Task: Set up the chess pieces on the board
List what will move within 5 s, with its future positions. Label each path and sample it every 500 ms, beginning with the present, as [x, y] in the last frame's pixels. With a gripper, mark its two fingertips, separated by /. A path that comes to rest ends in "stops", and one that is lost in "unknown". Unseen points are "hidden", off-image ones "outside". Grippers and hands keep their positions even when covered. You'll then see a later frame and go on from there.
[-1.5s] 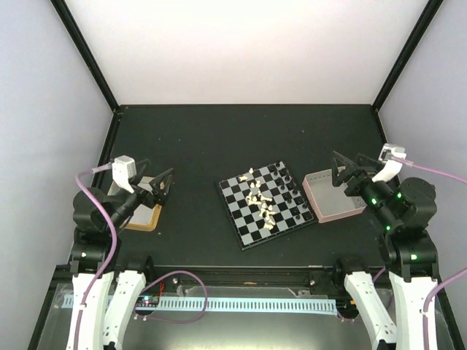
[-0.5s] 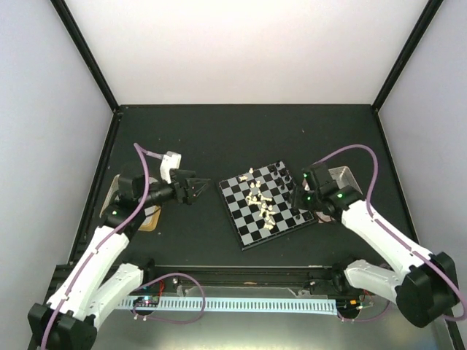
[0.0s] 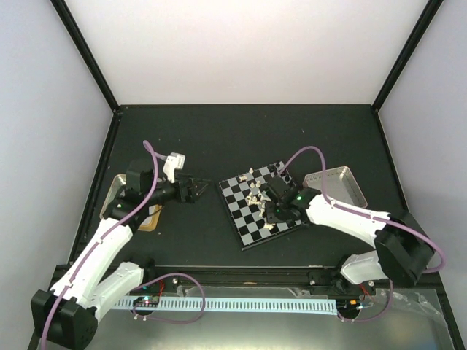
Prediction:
left gripper: [211, 180]/[209, 184] [233, 199]/[230, 203] [254, 217]/[251, 222] [265, 224]/[262, 230] [268, 223]/[265, 229] [267, 224]/[263, 229] [263, 227]/[260, 231] [261, 227]/[257, 232] [251, 220]/[247, 228] [227, 204]/[225, 214] [199, 192]/[197, 203]
right gripper: [266, 221]/[265, 212] [276, 223]/[276, 214] [286, 225]/[287, 216] [290, 226]/[292, 218] [292, 228]/[293, 219] [284, 235]/[286, 226] [270, 235]/[269, 227] [264, 233]/[264, 228] [262, 230]/[262, 226] [258, 223]/[258, 219] [242, 205]/[244, 202]

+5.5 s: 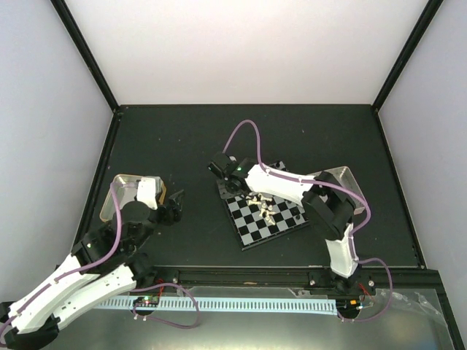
left gripper: [184, 190]/[182, 200] [182, 190]/[180, 201] [182, 190]/[180, 201] [194, 195]/[192, 207] [224, 193]/[222, 204] [248, 177]/[242, 184] [246, 178]/[240, 181] [246, 178]/[241, 181] [243, 180]/[239, 183] [240, 184]/[236, 187] [242, 184]/[239, 187]
right gripper: [228, 194]/[231, 191] [226, 194]/[230, 190] [226, 194]/[230, 190] [234, 192]/[240, 188] [259, 190]/[263, 185] [276, 197]/[277, 188] [277, 200]/[278, 190] [276, 200]/[277, 191] [273, 200]/[274, 190] [268, 199]/[268, 189] [257, 194]/[258, 185]

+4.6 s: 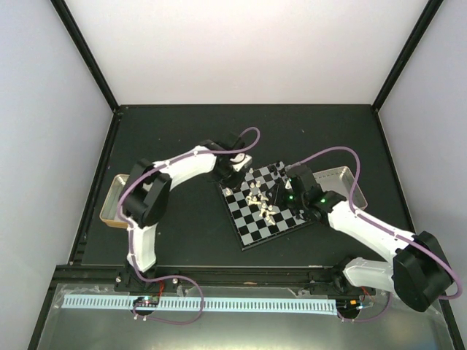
left gripper: [239, 185]/[235, 187] [242, 184]/[240, 187] [244, 183]/[243, 187] [244, 183]/[243, 188] [244, 183]/[243, 188] [237, 180]/[235, 190] [204, 177]/[200, 186] [195, 178]/[192, 186] [195, 179]/[192, 187] [198, 180]/[195, 188] [199, 179]/[197, 188]
right gripper: [267, 198]/[267, 189] [255, 193]/[255, 185] [246, 189]/[247, 182] [245, 188]/[246, 182] [244, 187]/[245, 183] [246, 192]/[247, 188] [245, 229]/[243, 224] [244, 233]/[242, 229] [244, 233]/[242, 228] [246, 234]/[243, 227] [247, 210]/[248, 205]

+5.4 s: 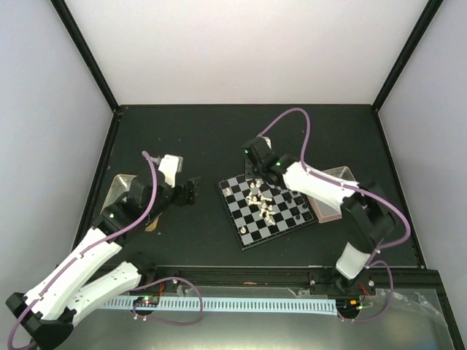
left gripper: [201, 177]/[198, 186] [205, 181]/[202, 189] [205, 179]/[202, 188] [204, 178]/[202, 186] [203, 176]/[200, 185] [203, 176]/[200, 184] [204, 176]/[201, 185] [229, 191]/[225, 197] [248, 196]/[243, 204] [252, 196]/[247, 203] [251, 197]/[248, 202]
right gripper: [247, 179]/[255, 177] [245, 175]/[252, 172] [245, 175]/[249, 172] [240, 179]/[245, 176] [232, 182]/[237, 179] [229, 184]/[235, 180] [229, 185]/[236, 180] [260, 201]/[262, 193] [279, 207]/[279, 198] stops

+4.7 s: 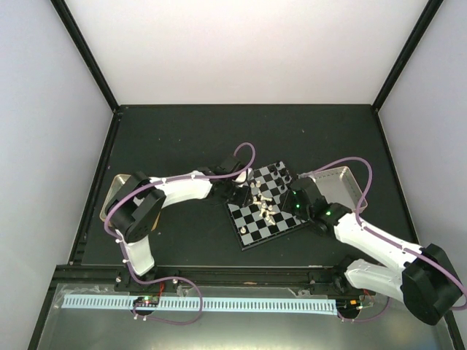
white chess bishop: hidden hidden hidden hidden hidden hidden [243, 179] [242, 176] [243, 174] [244, 183] [243, 194]
left gripper: [252, 196]/[248, 202] [251, 197]/[248, 201] [249, 198]/[246, 203] [248, 201]/[245, 205] [251, 203]/[248, 208] [255, 200]/[252, 204] [248, 183]/[246, 188] [243, 173]/[242, 177] [243, 171]/[243, 175] [244, 180]/[243, 184] [243, 192]/[243, 195]
right gripper: [282, 209]/[282, 200] [278, 209]/[279, 200] [273, 210]/[273, 201] [266, 211]/[266, 202] [266, 211]/[266, 202] [265, 208]/[265, 200] [250, 197]/[256, 190] [241, 186]/[247, 179] [241, 180]/[245, 175] [244, 188]/[247, 183] [242, 198]/[245, 193]

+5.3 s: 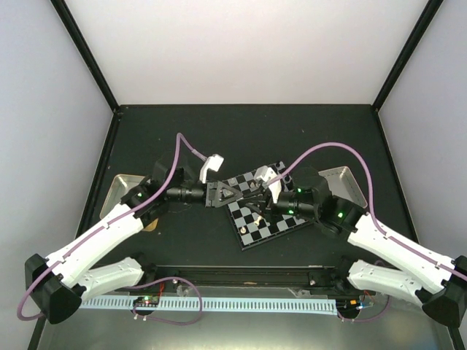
white chess bishop: [242, 196] [242, 184] [236, 177] [234, 178] [230, 182] hidden hidden hidden hidden hidden [231, 198]
left gripper: [242, 194]/[242, 197] [240, 181]/[240, 184] [236, 173]/[236, 176] [226, 174]/[225, 179] [192, 178]/[190, 184] [185, 192]/[183, 199] stops
right gripper: [241, 201]/[243, 196] [243, 185]/[244, 182] [236, 179]/[237, 176] [234, 181]/[235, 177] [231, 185]/[232, 181] [233, 203]/[237, 200] [231, 202]/[235, 199] [230, 201]/[234, 198] [229, 200]/[233, 196] [230, 196]/[237, 192] [239, 180]/[246, 177]

